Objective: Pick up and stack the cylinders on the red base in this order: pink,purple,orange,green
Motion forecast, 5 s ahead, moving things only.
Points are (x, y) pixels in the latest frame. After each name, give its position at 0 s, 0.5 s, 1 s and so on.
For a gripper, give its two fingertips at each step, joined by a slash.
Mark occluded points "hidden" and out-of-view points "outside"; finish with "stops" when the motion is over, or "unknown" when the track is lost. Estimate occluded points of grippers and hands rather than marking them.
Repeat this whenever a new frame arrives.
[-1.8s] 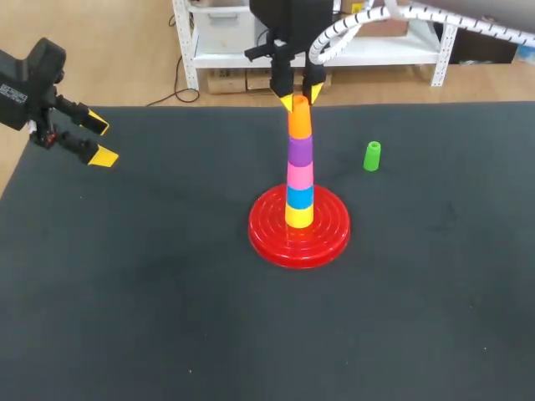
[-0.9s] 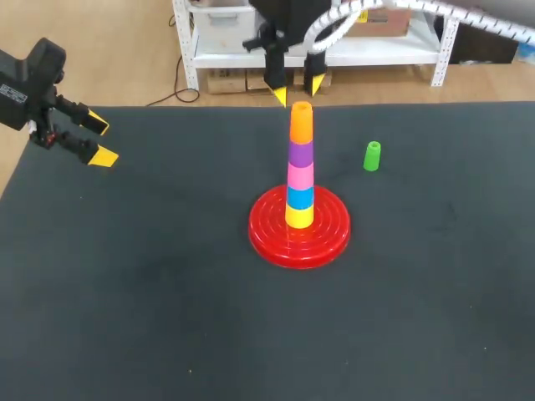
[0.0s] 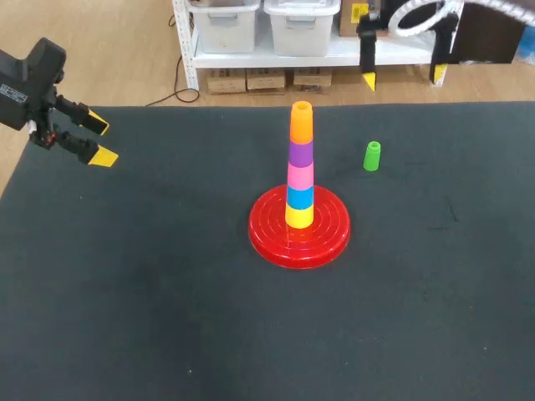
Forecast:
robot's right gripper: (377, 88)/(433, 81) (370, 91)/(424, 79) (372, 119)/(424, 112) (370, 126)/(418, 124) (362, 131)/(408, 127) (354, 138)/(400, 134) (351, 140)/(397, 136) (349, 140)/(395, 136) (348, 138)/(394, 136) (346, 142)/(392, 140) (347, 145)/(392, 142)

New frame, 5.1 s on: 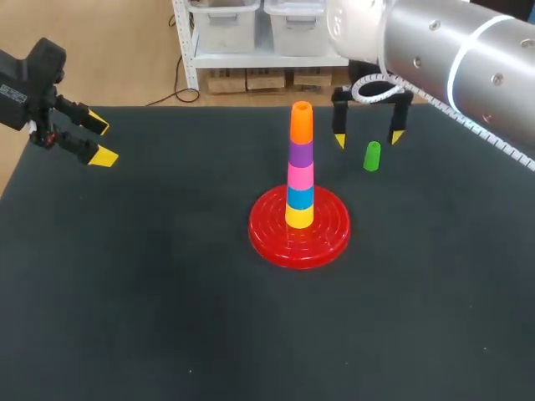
robot's right gripper: (346, 145)/(391, 142) (345, 140)/(390, 139) (343, 141)/(388, 139) (352, 133)/(395, 130) (358, 147)/(401, 141) (356, 151)/(399, 143) (362, 147)/(393, 142) (365, 148)/(387, 144) (364, 148)/(384, 145) stops

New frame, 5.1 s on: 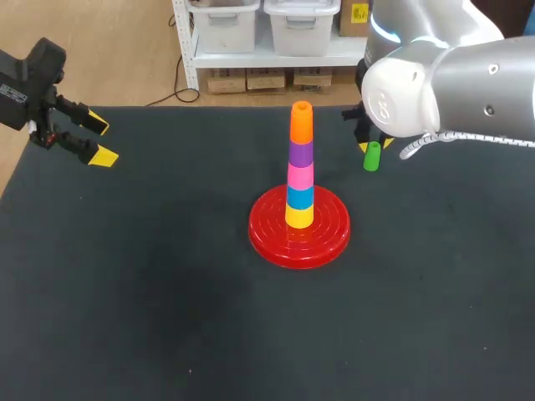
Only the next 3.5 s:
green cylinder: (372, 156) (375, 150) (371, 94) (354, 89) (338, 83) (321, 78) (308, 93) (304, 93)
robot's right gripper: (366, 148)/(382, 145) (371, 142)/(383, 139) (366, 85)/(378, 82) (356, 42)/(366, 35) (331, 56)/(339, 47) (314, 68)/(321, 58) (300, 85)/(306, 74) (296, 85)/(301, 75)

